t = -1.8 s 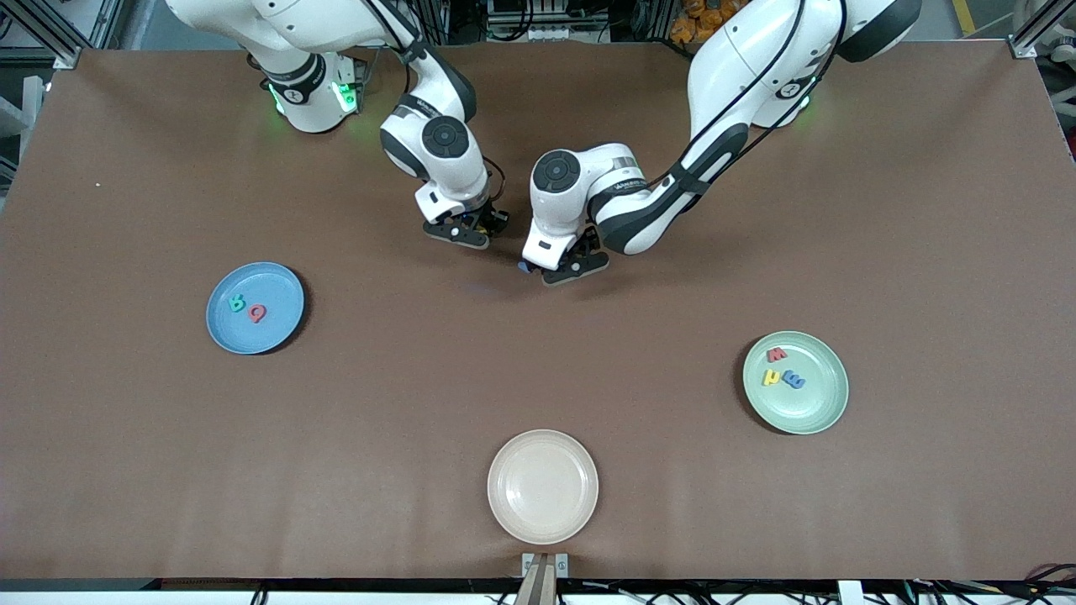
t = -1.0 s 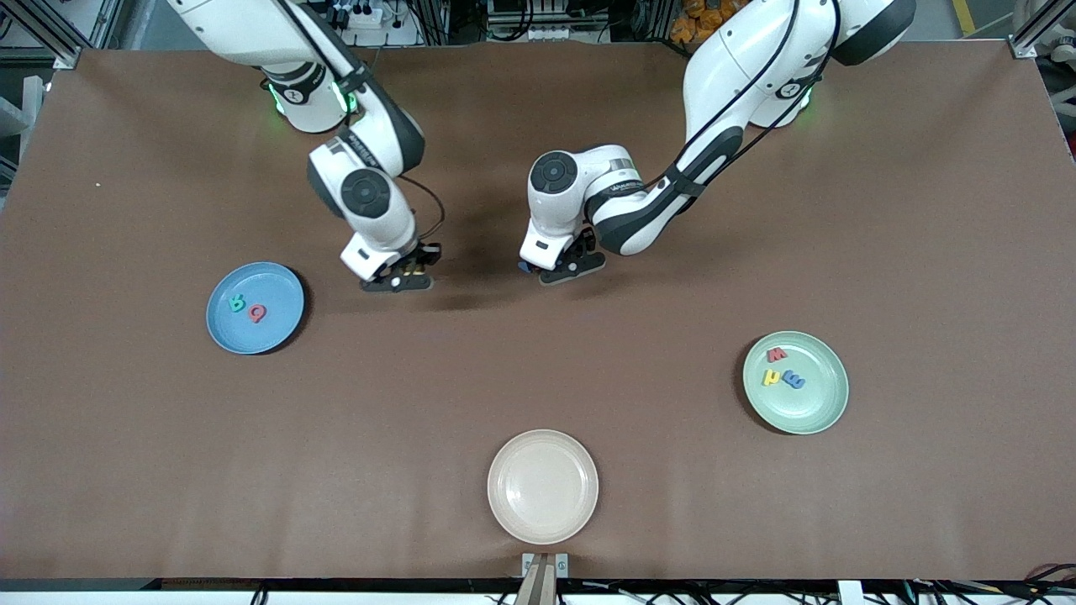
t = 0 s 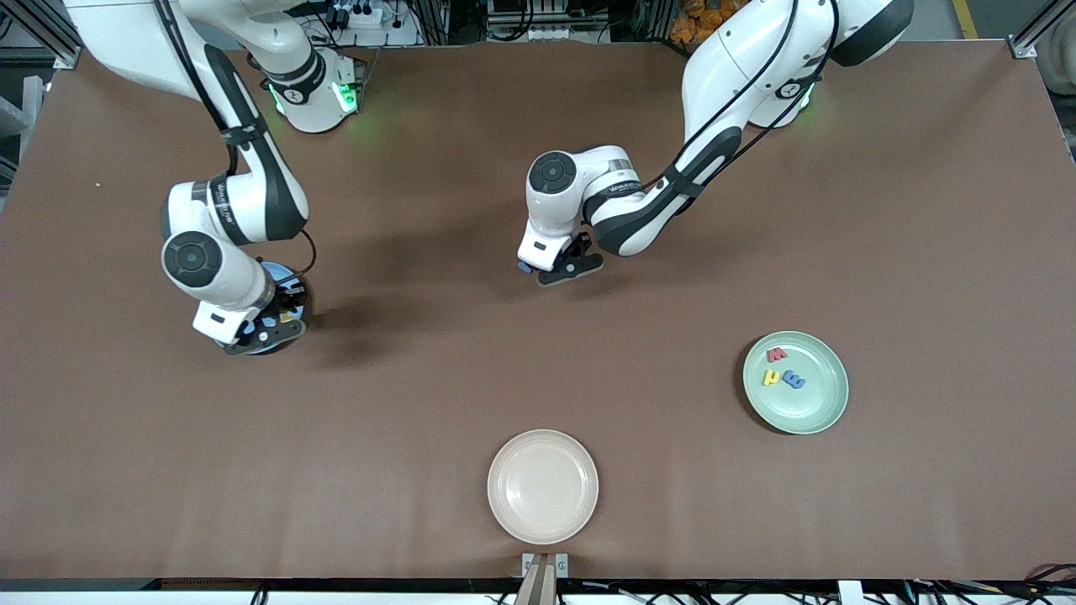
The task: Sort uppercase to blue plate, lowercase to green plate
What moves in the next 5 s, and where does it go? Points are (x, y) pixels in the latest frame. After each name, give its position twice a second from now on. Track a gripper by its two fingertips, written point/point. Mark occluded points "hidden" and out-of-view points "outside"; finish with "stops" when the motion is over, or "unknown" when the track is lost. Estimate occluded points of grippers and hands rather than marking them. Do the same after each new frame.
robot's left gripper: (549, 269)/(563, 264) (549, 284)/(564, 279) (623, 333)/(640, 327) (736, 362)/(754, 358) (783, 368)/(801, 365) (789, 381)/(830, 377) (814, 373)/(871, 368) (826, 340)/(893, 334) (857, 310)/(929, 306) (882, 287)/(956, 285) (871, 273)/(941, 274)
robot's right gripper: (275, 314)/(292, 309) (256, 306)/(272, 300) (263, 300)/(281, 293) (257, 302)/(291, 289) (274, 292)/(310, 284) (351, 262)/(388, 262) (436, 238)/(470, 246) (493, 241)/(525, 251) (513, 246)/(543, 256) (512, 254)/(539, 263) (513, 259)/(538, 268)

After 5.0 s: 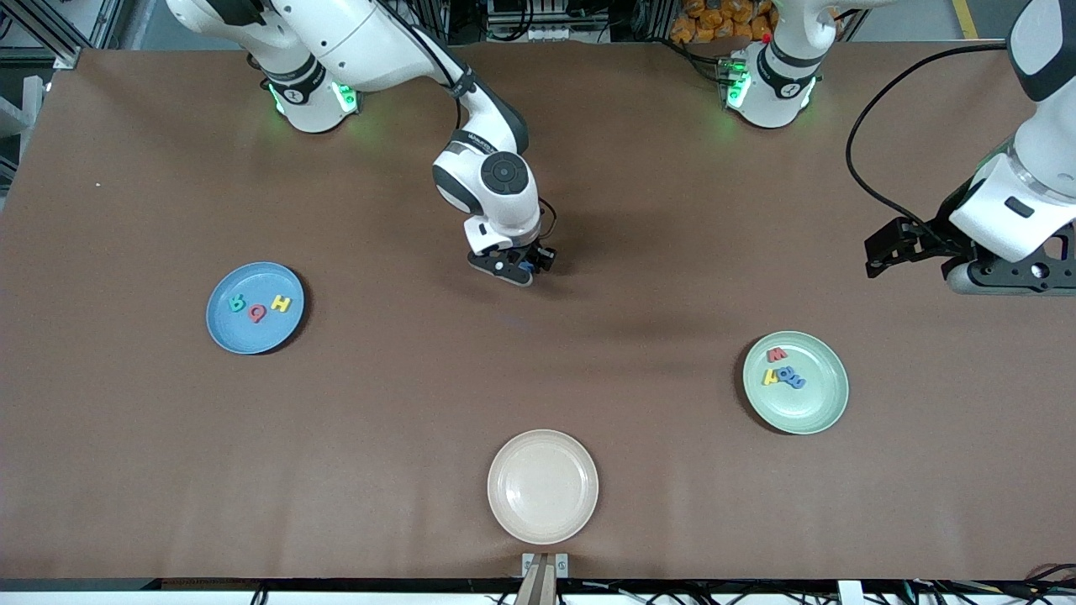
blue letter M: (528, 262) (528, 262) (528, 261) hidden hidden hidden hidden (249, 302) (255, 293) (259, 287) (263, 284)
robot's left gripper: (871, 273)/(941, 274) (888, 267)/(957, 267) (901, 268)/(971, 267) (903, 267)/(973, 266) (905, 265)/(976, 265) (906, 265)/(977, 264) (903, 263)/(974, 263) stops
robot's right gripper: (513, 259)/(538, 268) (518, 260)/(535, 267) (521, 259)/(535, 264) (510, 263)/(525, 268) (476, 282)/(492, 284) (414, 308)/(431, 307) (329, 325)/(346, 321) (255, 303)/(272, 296) (250, 282)/(264, 276) (256, 279)/(271, 274) (245, 283)/(280, 271)

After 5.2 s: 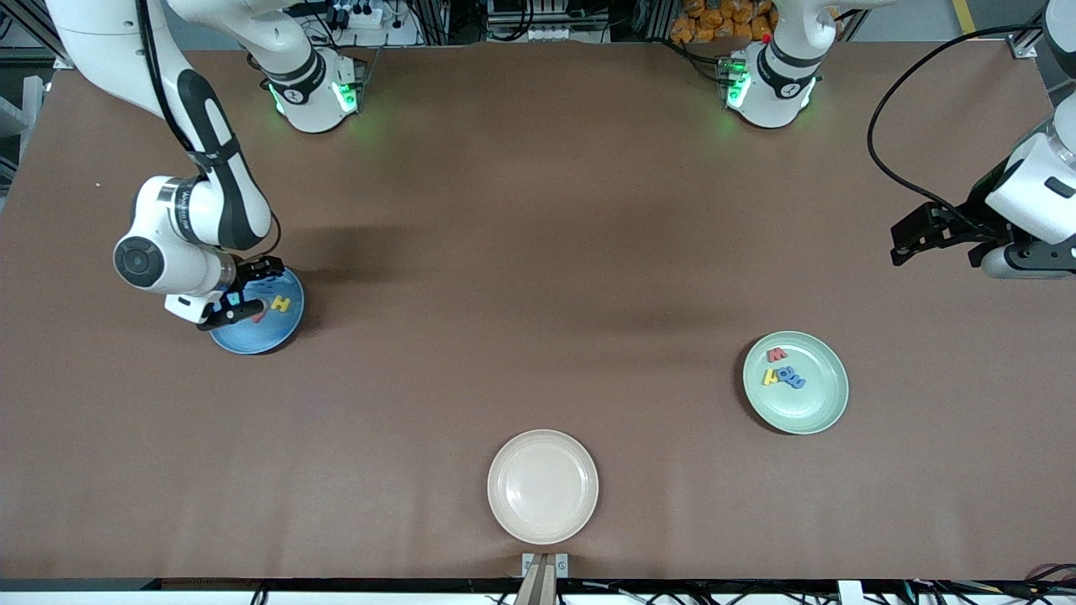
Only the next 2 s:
robot's right gripper: (243, 284)/(278, 272) (196, 289)/(236, 276) (121, 287)/(175, 274) (82, 248)/(150, 242) (58, 230)/(130, 224)

